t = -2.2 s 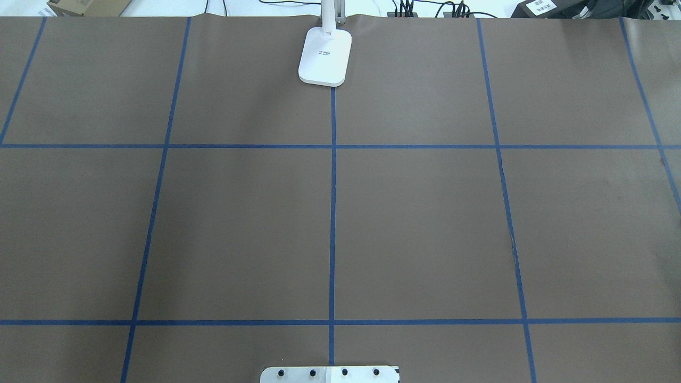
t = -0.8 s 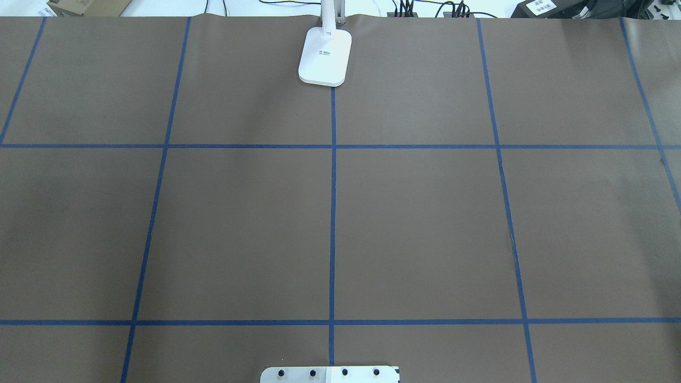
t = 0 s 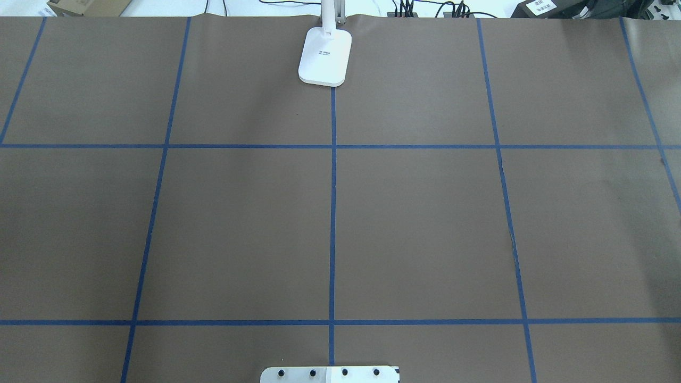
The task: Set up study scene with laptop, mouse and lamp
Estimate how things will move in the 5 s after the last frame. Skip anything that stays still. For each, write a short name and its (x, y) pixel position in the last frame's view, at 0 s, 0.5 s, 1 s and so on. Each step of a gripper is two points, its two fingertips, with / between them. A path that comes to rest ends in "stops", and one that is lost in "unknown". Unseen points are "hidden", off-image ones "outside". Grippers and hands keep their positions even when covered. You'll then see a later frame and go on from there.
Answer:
open gray laptop: hidden hidden hidden hidden hidden hidden hidden hidden (104, 151) (245, 180) (304, 176)
robot's left gripper: outside outside outside outside outside outside outside outside (89, 75)/(90, 72) (235, 115)/(235, 112) (308, 104)/(308, 102)

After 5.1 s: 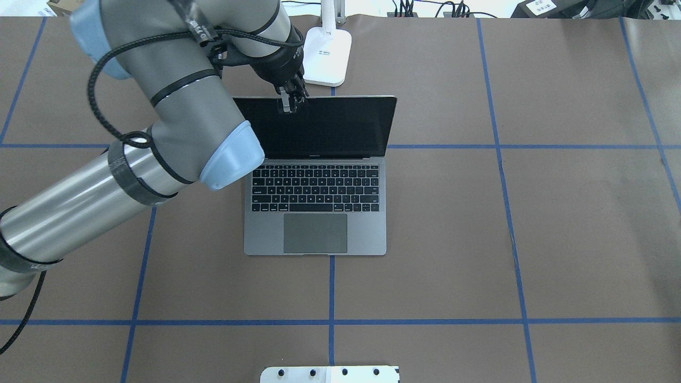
open gray laptop: (314, 173) (324, 160) (316, 143) (308, 134) stops
robot's left gripper: (316, 100)/(316, 98) (328, 92)/(328, 90) (314, 76)/(314, 74) (304, 69)/(304, 67) (267, 89)/(273, 56) (184, 114)/(200, 71) (147, 118)/(170, 76) (119, 110)/(148, 71) (107, 98)/(136, 57) (93, 93)/(123, 51) (50, 87)/(84, 49)

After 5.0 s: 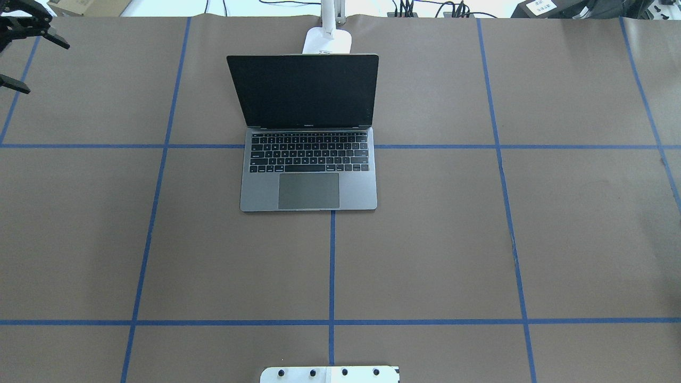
robot's left gripper: (52, 87)/(86, 49) (9, 78)/(47, 43) (2, 78)/(39, 44) (0, 78)/(38, 43) outside/(35, 42) outside/(32, 43) outside/(29, 43) stops

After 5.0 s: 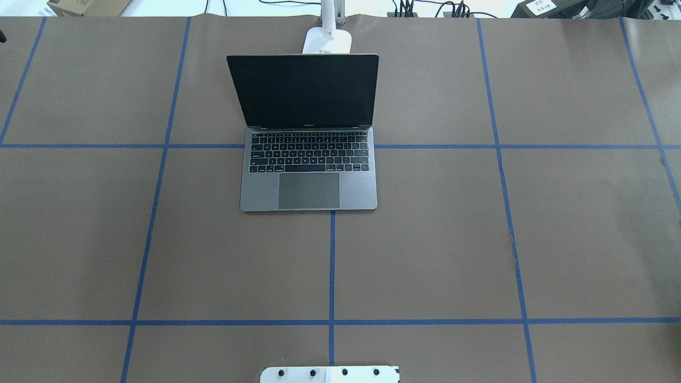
black mouse pad: hidden (658, 265) (596, 236) (524, 216) (487, 198) (470, 194) (458, 194) (454, 199) stops
robot's left gripper: outside/(28, 44) outside/(25, 54) outside/(22, 76) outside/(20, 81) outside/(19, 79) outside/(17, 77) outside/(14, 74) outside/(9, 72) outside/(7, 71) outside/(4, 76) outside
robot's right gripper: outside outside (596, 204)/(596, 204) (509, 186)/(509, 186) (470, 166)/(470, 166) (445, 160)/(445, 160) (433, 155)/(437, 159) (418, 142)/(423, 148) (420, 131)/(426, 139) (475, 135)/(486, 149) (544, 143)/(563, 158)

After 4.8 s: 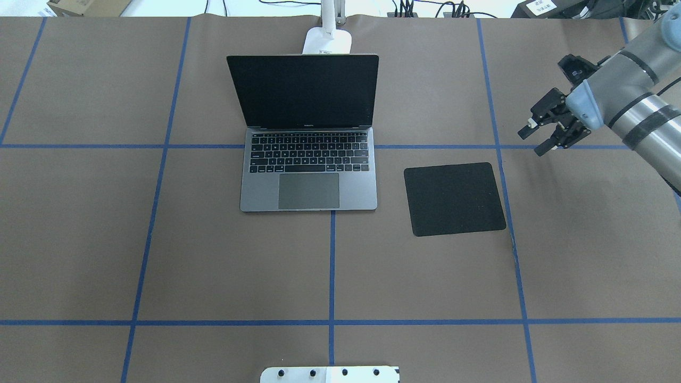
robot's right gripper: (526, 138)/(542, 153) (588, 150)/(612, 160) (643, 141)/(666, 138) (657, 119)/outside (658, 110)/outside (657, 109)/outside (649, 110)/(680, 102) (645, 111)/(676, 102) (641, 113)/(671, 104) (634, 117)/(663, 108) (632, 117)/(662, 108)

